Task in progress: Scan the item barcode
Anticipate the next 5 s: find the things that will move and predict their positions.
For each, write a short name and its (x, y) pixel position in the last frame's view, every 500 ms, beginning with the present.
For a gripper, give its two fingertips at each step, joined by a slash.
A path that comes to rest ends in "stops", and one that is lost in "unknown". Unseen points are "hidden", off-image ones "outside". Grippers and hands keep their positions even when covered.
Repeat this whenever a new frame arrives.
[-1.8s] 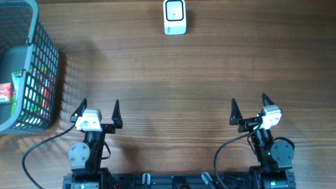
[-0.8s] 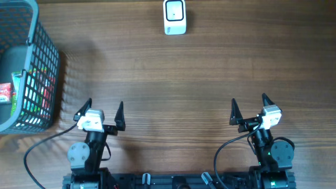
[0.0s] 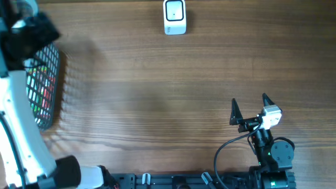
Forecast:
green snack bag: (29, 92) (29, 92) (29, 92) (29, 92) (29, 92) (29, 92) (29, 92) (29, 92) (29, 91) (28, 90) (24, 77)
red stick sachet: (48, 97) (48, 97) (48, 97) (48, 97) (48, 97) (48, 97) (48, 97) (48, 95) (49, 94) (48, 92) (48, 90)
left gripper: (33, 12)/(57, 33) (1, 50)/(19, 58) (11, 56)/(26, 66) (17, 63)/(31, 73) (20, 70)/(32, 82) (19, 75)/(29, 91) (20, 77)/(28, 94) (21, 78)/(27, 96) (24, 78)/(29, 92) (26, 80)/(30, 89) (24, 74)/(27, 78)

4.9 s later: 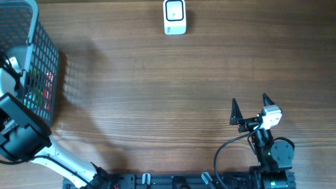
green snack bag: (27, 89) (12, 30) (171, 86) (174, 89) stops
light teal packet: (22, 88) hidden (170, 91) (174, 97) stops
small red and white pack: hidden hidden (2, 94) (2, 94) (2, 94) (4, 93) (16, 91) (28, 89) (26, 88) (24, 91) (30, 90)
left gripper: (27, 83)/(29, 88) (12, 36)/(16, 41) (173, 83)/(174, 88) (175, 41)/(176, 57) (74, 59)/(70, 76) (17, 79)/(14, 98) (21, 78)/(18, 97) (25, 78)/(23, 97) (23, 70)/(22, 89) (25, 81)/(23, 100) (31, 81)/(29, 99)

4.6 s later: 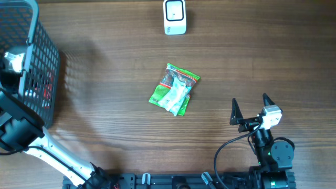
small red and white pack: (27, 90) (30, 90) (30, 91) (33, 88) (34, 79) (36, 71) (35, 67) (35, 63) hidden hidden hidden
red stick sachet: (48, 90) (48, 90) (48, 90) (48, 90) (46, 81) (44, 74) (42, 74) (41, 75) (35, 73) (32, 70) (32, 70)
left gripper: (28, 81)/(26, 99) (32, 81)/(29, 99) (31, 82)/(29, 99) (34, 80)/(32, 97) (17, 58)/(20, 74) (5, 41)/(12, 56) (18, 48)/(23, 63) (31, 54)/(33, 70) (30, 56)/(32, 71) (9, 43)/(17, 57) (90, 64)/(95, 80)

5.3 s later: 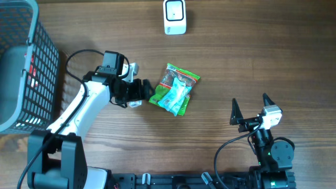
red stick sachet: (32, 70) (32, 70) (32, 70) (32, 70) (32, 70) (32, 70) (32, 70) (32, 70) (32, 70) (34, 61) (71, 60)
left gripper: (146, 80)/(149, 98) (153, 66)/(154, 85) (157, 75)/(159, 96) (157, 81)/(165, 100) (158, 86)/(171, 104) (165, 89)/(172, 102) (120, 63)/(123, 71) (26, 21)/(31, 36) (28, 58)/(32, 73) (33, 59)/(36, 66) (73, 60)/(75, 67)

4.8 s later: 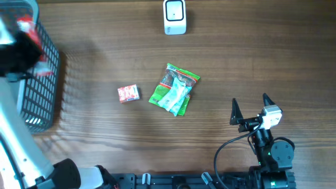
red stick sachet: (35, 45) (142, 92) (143, 100) stops
slim green and white box: (28, 125) (28, 125) hidden (33, 128) (35, 127) (33, 127) (34, 125) (35, 124) (35, 123) (34, 119) (37, 110)
left gripper: (36, 46)/(39, 53) (146, 87)/(148, 94) (65, 17)/(78, 34) (28, 98)/(28, 111) (24, 95)/(25, 110) (8, 87)/(9, 104) (25, 93)/(24, 111) (25, 98)/(24, 115) (25, 102)/(23, 118) (25, 102)/(23, 118) outside

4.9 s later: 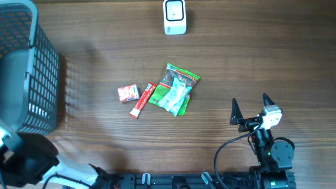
slim green and white box: (38, 110) (32, 109) (29, 89) (80, 75) (153, 100) stops
left gripper: outside outside (28, 83)/(26, 93) (79, 71)/(81, 76) (151, 76)/(157, 86) (148, 62)/(152, 83) (145, 64)/(150, 86) (145, 64)/(150, 86) (141, 64)/(146, 85) (134, 62)/(141, 82) (133, 60)/(141, 80)
right gripper: (234, 98)/(264, 93) (234, 98)/(264, 93) (234, 98)/(264, 93) (234, 98)/(264, 93) (234, 98)/(264, 93) (231, 100)/(258, 95) (227, 91)/(232, 79) (196, 95)/(192, 78) (178, 104)/(175, 88) (178, 101)/(174, 89) (177, 100)/(172, 90)

